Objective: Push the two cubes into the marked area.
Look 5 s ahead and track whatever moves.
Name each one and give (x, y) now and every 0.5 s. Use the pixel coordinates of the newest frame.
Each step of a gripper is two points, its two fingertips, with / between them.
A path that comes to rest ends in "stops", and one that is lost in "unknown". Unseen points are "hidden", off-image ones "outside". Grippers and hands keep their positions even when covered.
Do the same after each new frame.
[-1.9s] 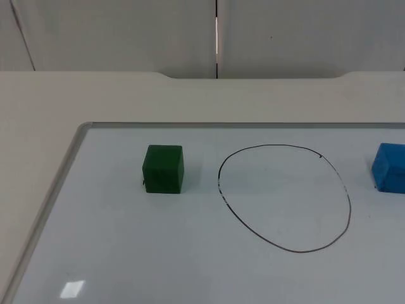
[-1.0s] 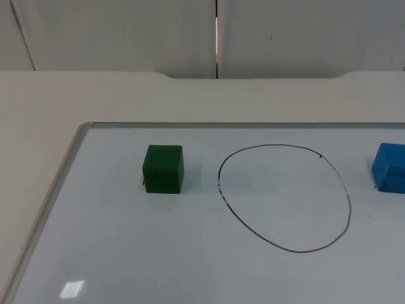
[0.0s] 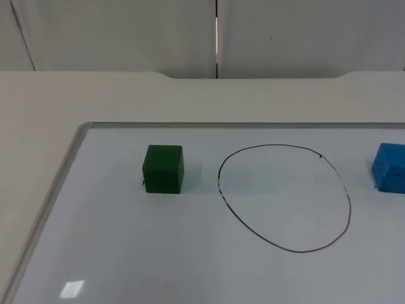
robot's left gripper: outside outside outside outside (10, 124)/(11, 124) (80, 127)/(80, 127) (98, 134)/(98, 134) (102, 137)/(102, 137) (112, 131)/(112, 131) (123, 142)/(123, 142) (117, 161)/(117, 161)

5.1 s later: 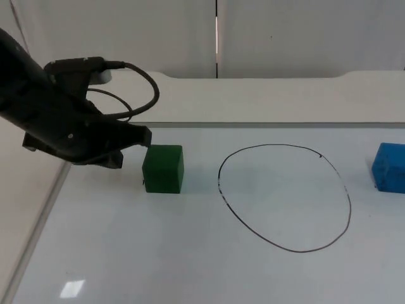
green cube: (163, 169) (163, 169) (172, 170) (176, 171) (191, 173) (197, 173) (205, 173) (210, 173) (212, 173) (218, 173) (226, 172)
robot's left gripper: (119, 162)/(119, 162) (132, 170)/(132, 170) (151, 173)/(151, 173) (153, 173)/(153, 173) (169, 179)/(169, 179) (177, 180)/(177, 180) (181, 177)/(181, 177) (186, 175)/(186, 175) (189, 172)/(189, 172) (201, 177)/(201, 177) (207, 175)/(207, 175)

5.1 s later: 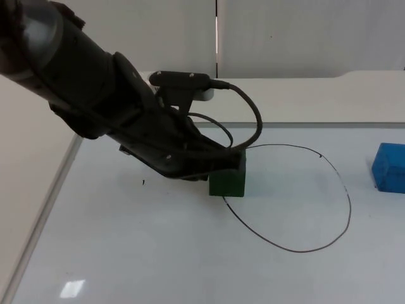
green cube: (228, 172) (238, 172) (248, 173) (256, 174) stops
robot's left gripper: (208, 176)/(208, 176) (219, 176)/(219, 176) (226, 166)/(226, 166) (237, 173)/(237, 173) (236, 172)/(236, 172) (191, 125)/(191, 125) (180, 55)/(180, 55) (154, 71)/(154, 71) (111, 39)/(111, 39) outside outside

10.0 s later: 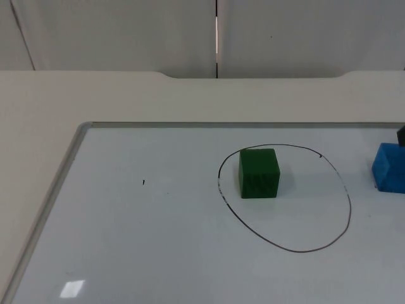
blue cube: (397, 168) (397, 168) (384, 168) (371, 167) (362, 167) (351, 168) (338, 169) (330, 170) (323, 171) (315, 172) (313, 172)
robot's right gripper: outside outside outside outside outside (392, 163)/(392, 163) (388, 161)/(388, 161) (379, 162)/(380, 162) (365, 164)/(365, 164) (362, 163)/(362, 163) (397, 134)/(397, 134)

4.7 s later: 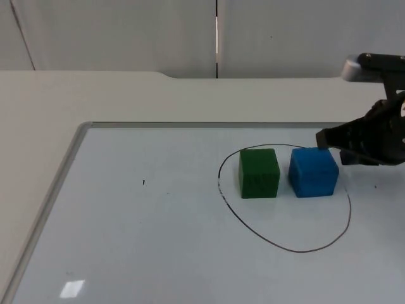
robot's right gripper: (371, 161)/(371, 161) outside outside outside outside outside outside outside outside stops

